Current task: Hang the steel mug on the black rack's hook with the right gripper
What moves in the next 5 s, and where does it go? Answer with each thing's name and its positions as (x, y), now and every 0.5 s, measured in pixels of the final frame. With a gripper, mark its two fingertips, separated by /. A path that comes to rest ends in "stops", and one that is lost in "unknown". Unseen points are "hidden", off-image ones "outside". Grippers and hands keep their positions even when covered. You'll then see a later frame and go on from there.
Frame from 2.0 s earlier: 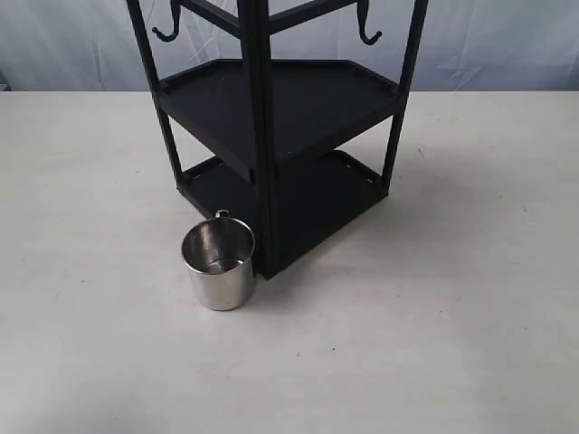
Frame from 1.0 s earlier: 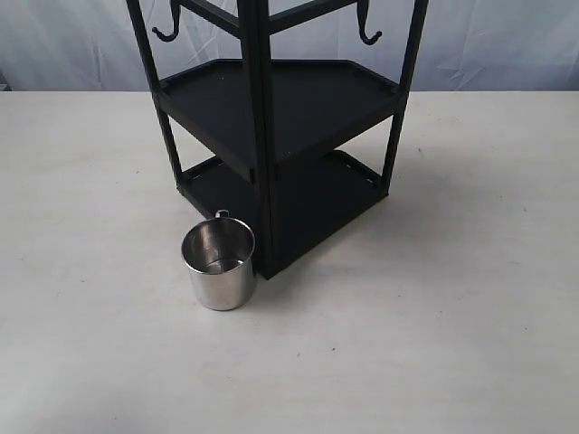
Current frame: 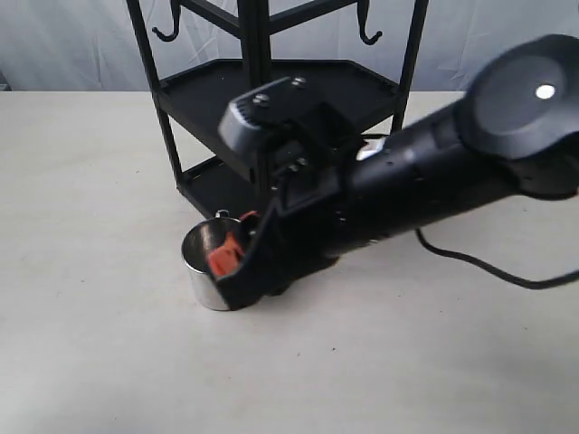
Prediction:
steel mug: (219, 262) (219, 265) (218, 268) hidden (83, 107) (145, 93) (170, 90) (177, 92) (193, 93) stops
black rack with hooks: (278, 136) (279, 135) (280, 133) (280, 133) (280, 133) (285, 130) stops
robot's right gripper: (210, 275)/(243, 246) (144, 302)/(178, 262) (177, 294)/(207, 259) (23, 274)/(27, 269) (32, 144)/(36, 139) (133, 98)/(137, 94) (139, 127)/(142, 124) (141, 132)/(152, 122) (133, 154)/(180, 116) (146, 135)/(198, 102) (180, 130)/(234, 94)

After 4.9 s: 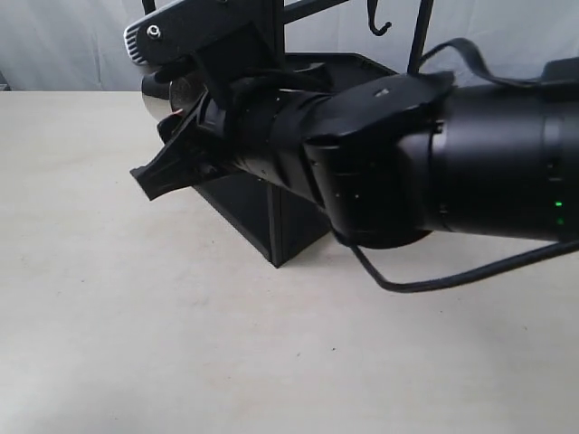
robot's right gripper: (177, 131)/(230, 98) (183, 130)/(240, 84) (206, 77)/(214, 71) (270, 12)/(271, 12) (446, 42)/(447, 43) outside outside outside outside stops

